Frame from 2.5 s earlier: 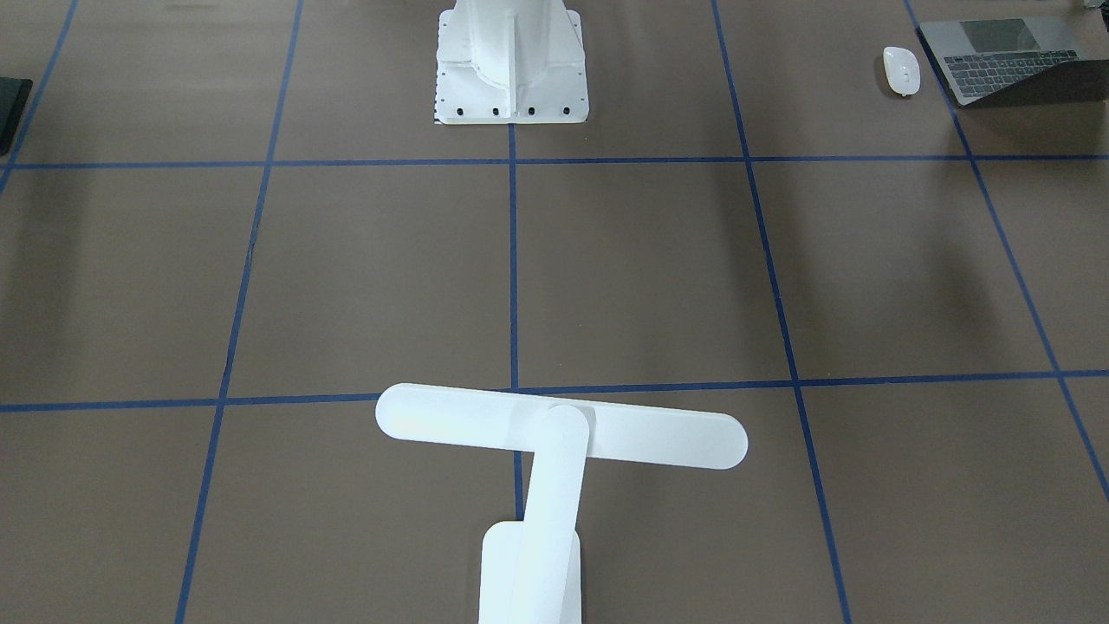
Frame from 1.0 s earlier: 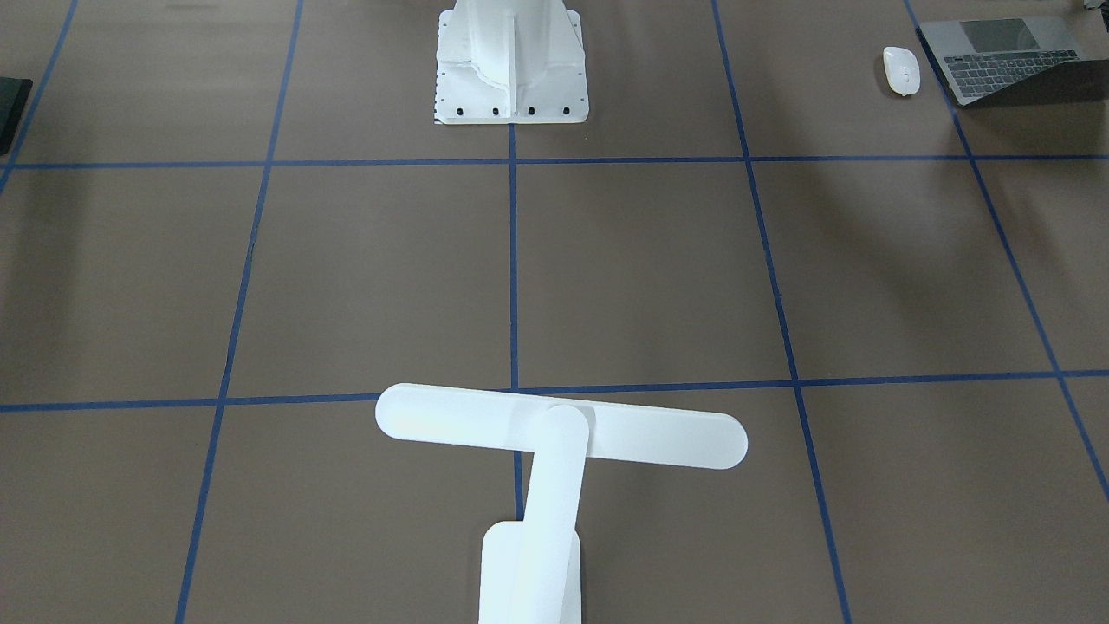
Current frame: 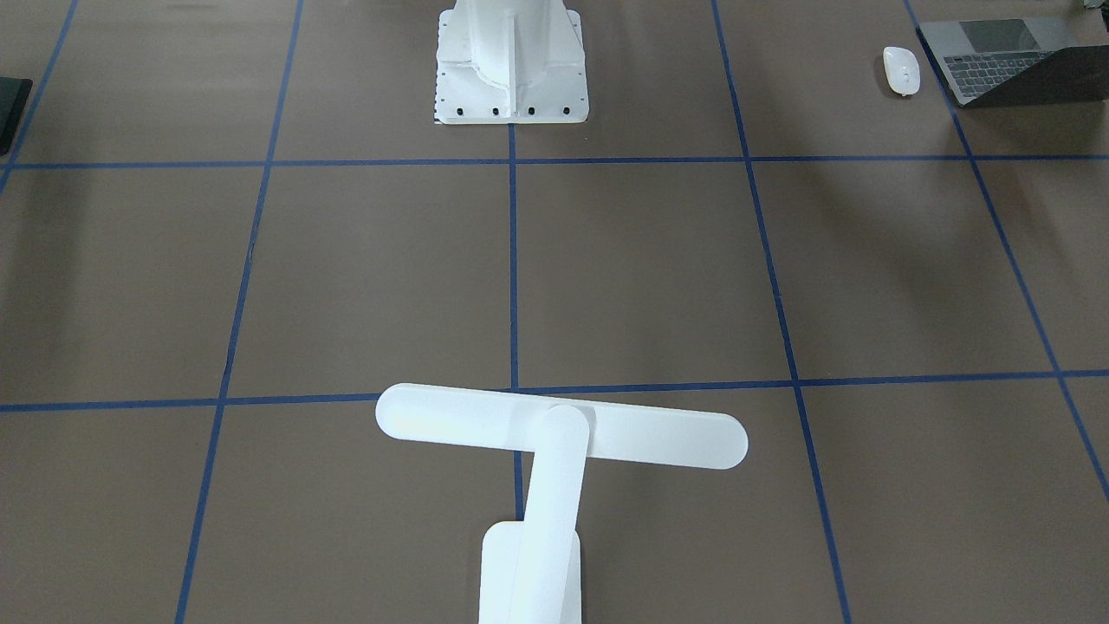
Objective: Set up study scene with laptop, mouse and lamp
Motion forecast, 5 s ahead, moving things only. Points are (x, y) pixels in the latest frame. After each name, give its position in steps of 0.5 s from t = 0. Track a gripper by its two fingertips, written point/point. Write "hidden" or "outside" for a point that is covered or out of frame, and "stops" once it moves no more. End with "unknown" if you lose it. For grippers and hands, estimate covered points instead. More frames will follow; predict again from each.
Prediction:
grey laptop: (1022, 62) (1042, 75) (1060, 87) (1043, 97) (1027, 107) (929, 114) (806, 121) (733, 137) (714, 162) (696, 187) (681, 210)
robot's left gripper: outside outside outside outside outside (994, 73)/(994, 77) (832, 94)/(832, 98) (744, 104)/(744, 108) (718, 140)/(718, 144) (711, 177)/(711, 181) (706, 212)/(706, 216)

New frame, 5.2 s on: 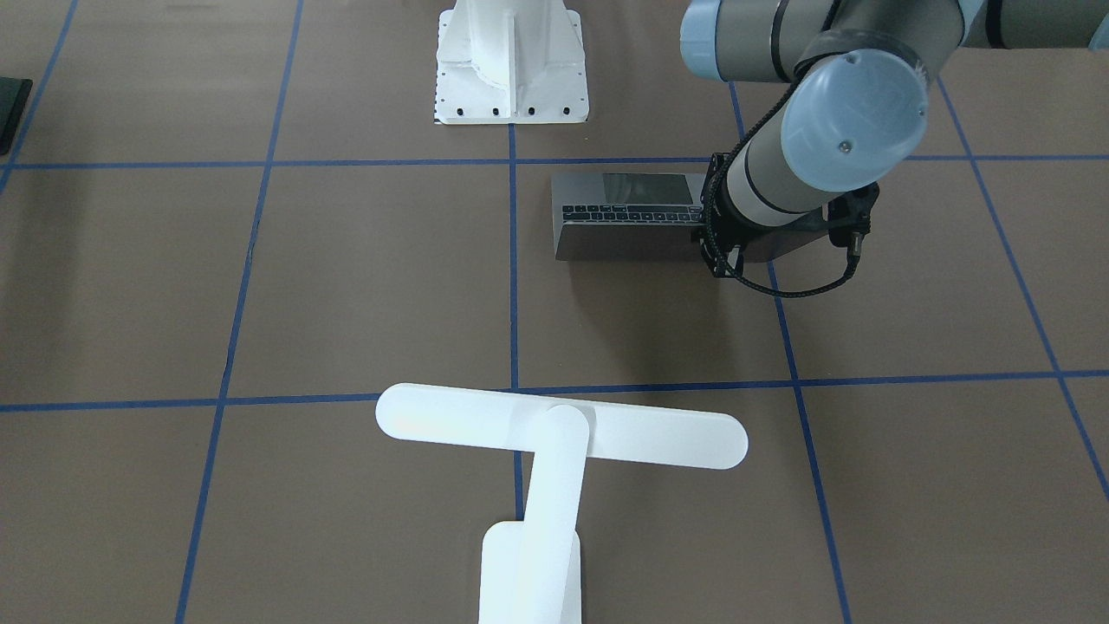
grey laptop: (674, 220) (669, 232) (663, 245) (659, 255) (657, 262) (656, 267) (655, 273) stops
robot's left gripper: (701, 231)/(701, 235) (697, 262)/(697, 266) (695, 276)/(695, 280) (695, 294)/(695, 297) (696, 299)/(696, 303) (696, 307)/(696, 311) (695, 316)/(696, 320) (695, 286)/(699, 348) (727, 284)/(733, 358) (791, 243)/(779, 308) (837, 245)/(792, 289)

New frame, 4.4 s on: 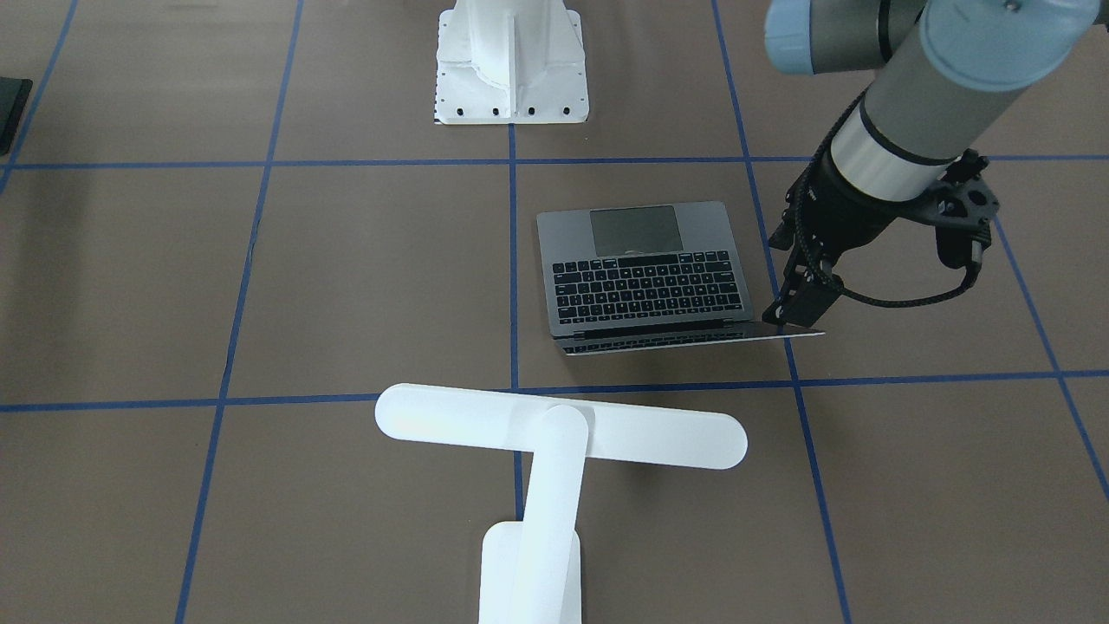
robot's left gripper: (775, 252)/(770, 321) (828, 242)/(790, 291) (869, 254)/(807, 279) (900, 266)/(829, 277) (901, 263)/(829, 272) (898, 261)/(825, 269) (897, 259)/(824, 267) (894, 257)/(821, 263) stops

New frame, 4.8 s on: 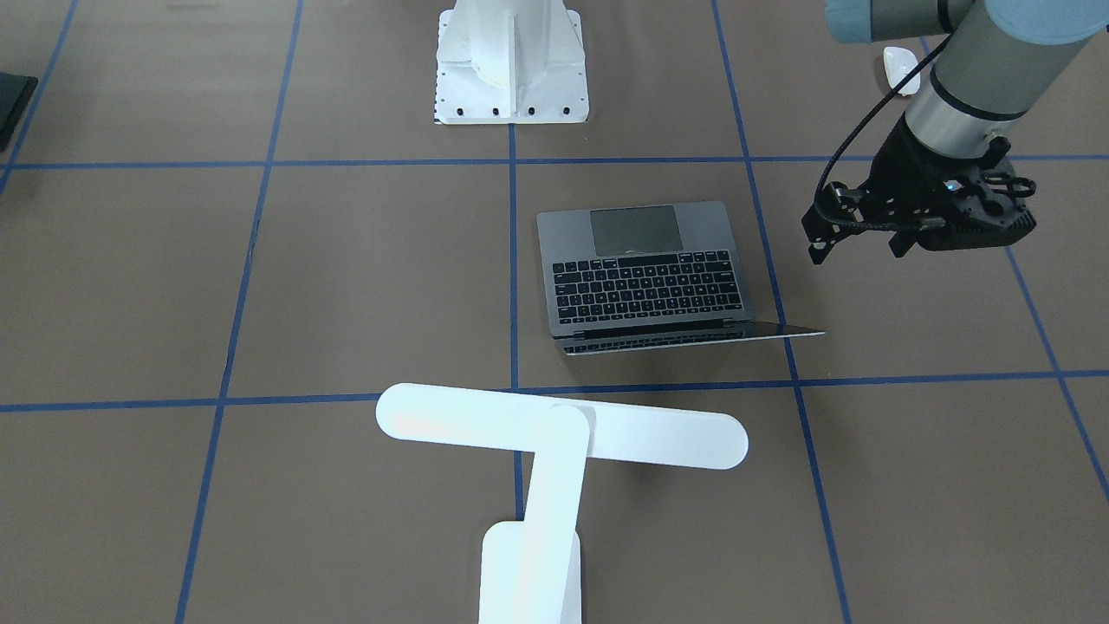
black mouse pad: (9, 109) (11, 109) (13, 109) (15, 109) (51, 123) (91, 139) (156, 149) (257, 153) (304, 184) (350, 215) (385, 240)
robot's left gripper: (892, 252)/(817, 258) (891, 251)/(817, 257) (890, 250)/(816, 255) (890, 250)/(815, 255) (897, 249)/(824, 254) (904, 242)/(831, 249) (914, 241)/(842, 249) (924, 245)/(855, 252) (927, 248)/(859, 255) stops
robot's right gripper: outside outside outside outside (0, 85)/(0, 85) (41, 118)/(41, 118) (161, 131)/(160, 131) (265, 146)/(264, 146) (327, 198)/(326, 198) (377, 239)/(376, 239) (416, 260)/(415, 260)

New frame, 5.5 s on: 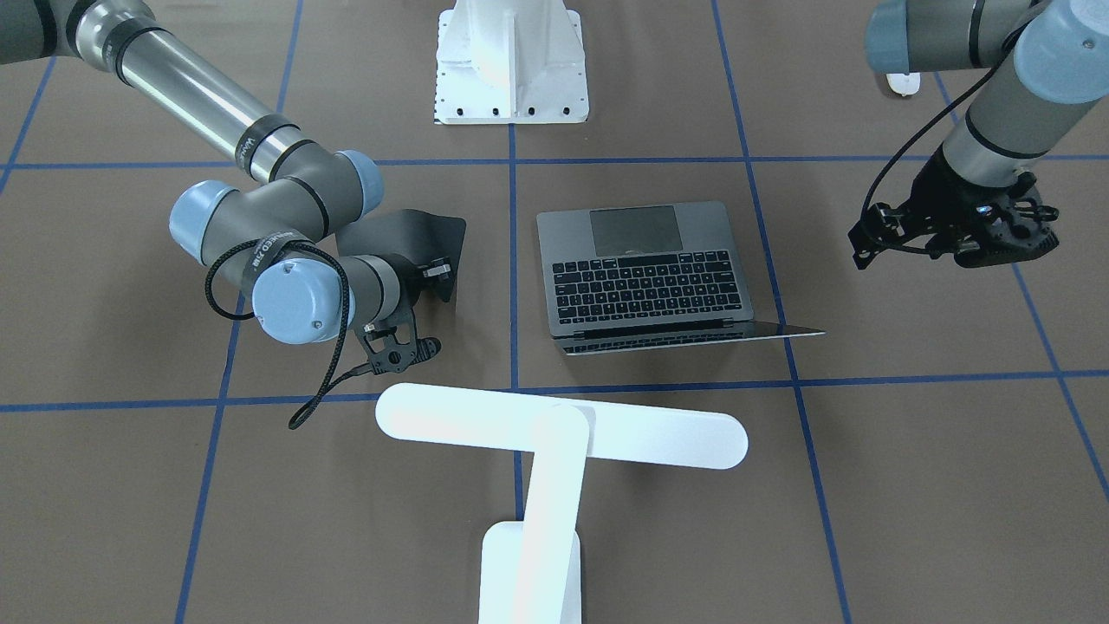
black mouse pad: (404, 255) (414, 257) (424, 259) (434, 261) (438, 262) stops
robot's right gripper: (431, 275)/(431, 275) (448, 281)/(447, 281) (463, 277)/(463, 278) (472, 277)/(471, 278) (478, 275)/(478, 275) (476, 275)/(476, 275) (474, 275)/(473, 276) (468, 277)/(468, 277) (481, 275)/(453, 281) (494, 273)/(440, 288) (498, 292)/(443, 310)

